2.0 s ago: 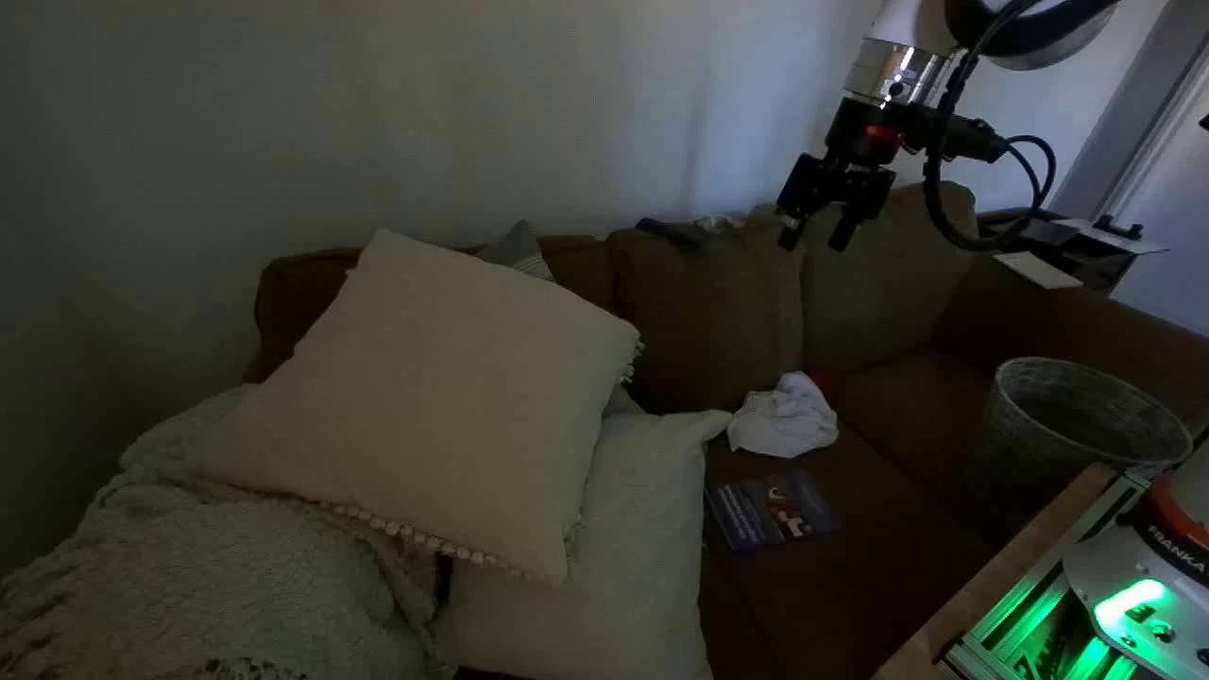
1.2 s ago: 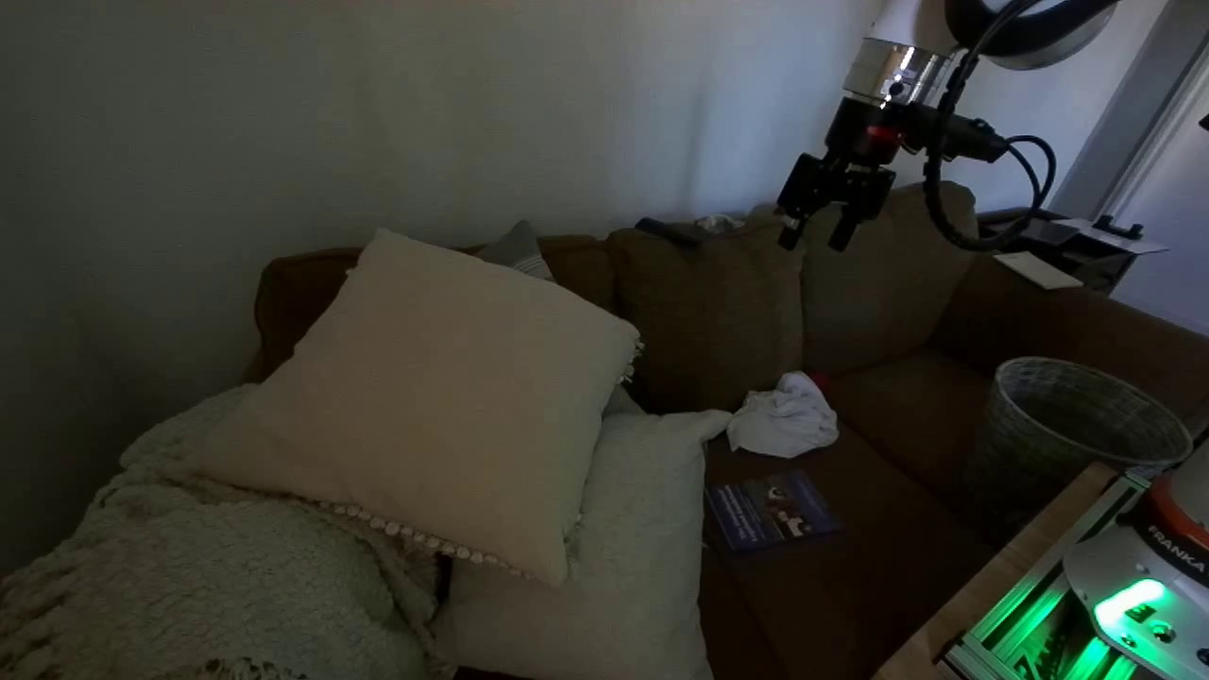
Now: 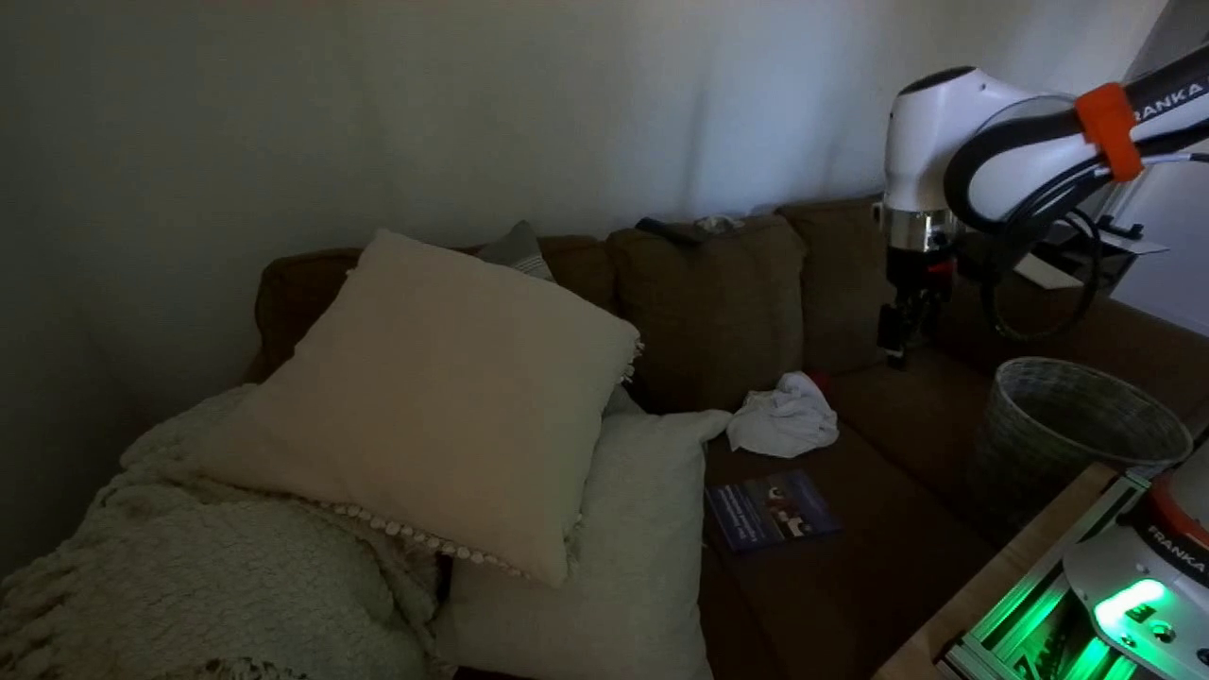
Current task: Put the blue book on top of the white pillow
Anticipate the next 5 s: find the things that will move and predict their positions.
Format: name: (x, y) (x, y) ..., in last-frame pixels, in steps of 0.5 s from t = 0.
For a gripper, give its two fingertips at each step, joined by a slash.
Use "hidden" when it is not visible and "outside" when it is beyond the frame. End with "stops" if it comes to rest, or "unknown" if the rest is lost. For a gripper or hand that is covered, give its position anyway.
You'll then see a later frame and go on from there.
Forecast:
gripper: (926, 334)/(897, 364) (985, 367)/(960, 395) (965, 366)/(947, 399) (884, 427)/(886, 465) (861, 443)/(872, 479) (836, 453)/(849, 488) (788, 500)/(806, 536) (762, 512)/(785, 549) (747, 505)/(760, 547) (763, 505)/(768, 550) (795, 467)/(798, 510)

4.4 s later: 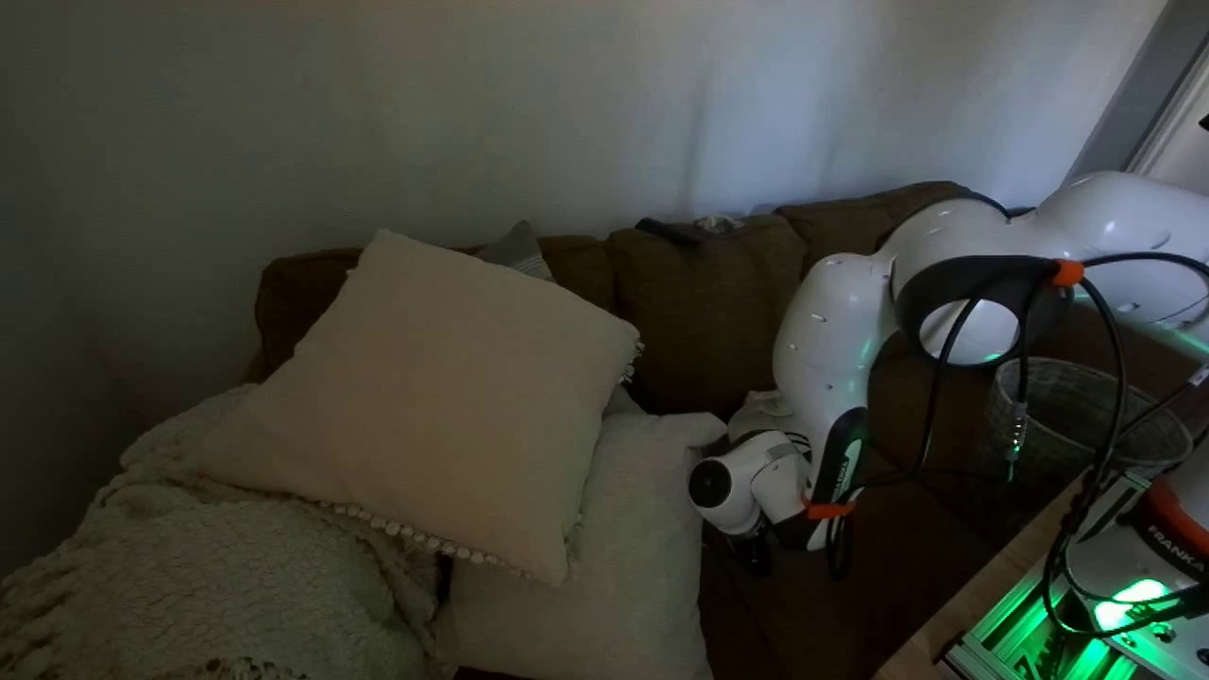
blue book: (773, 510) (773, 505) (773, 500) (772, 491) (771, 474) (780, 464) (780, 459) (795, 417) (813, 363) (814, 327) (837, 242)
gripper: (758, 511)/(765, 556) (788, 472)/(791, 516) (804, 469)/(807, 512) (788, 462)/(793, 503) (764, 440)/(772, 475) (747, 438)/(748, 453) (723, 451)/(723, 455) (749, 417)/(749, 421) (813, 362)/(814, 366) (801, 332)/(800, 336) (829, 245)/(827, 249)

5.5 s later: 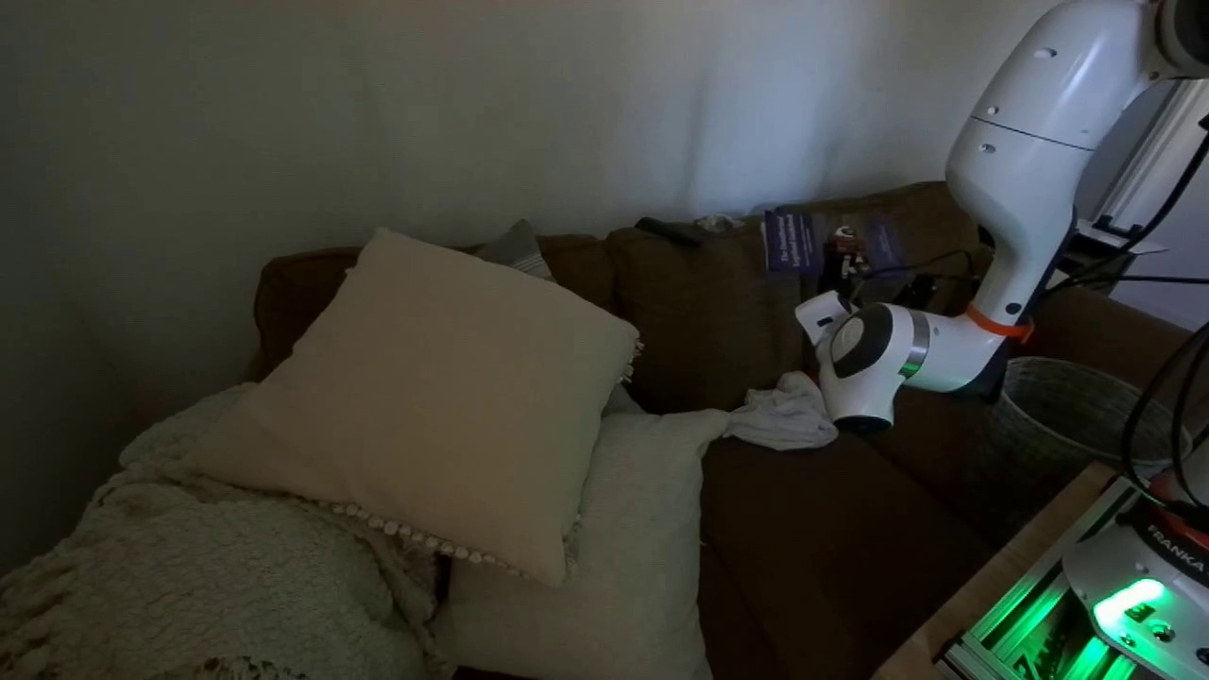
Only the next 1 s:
blue book: (833, 242) (762, 197) (602, 171)
gripper: (826, 245)/(825, 249) (762, 200)/(760, 204) (610, 160)/(608, 166)

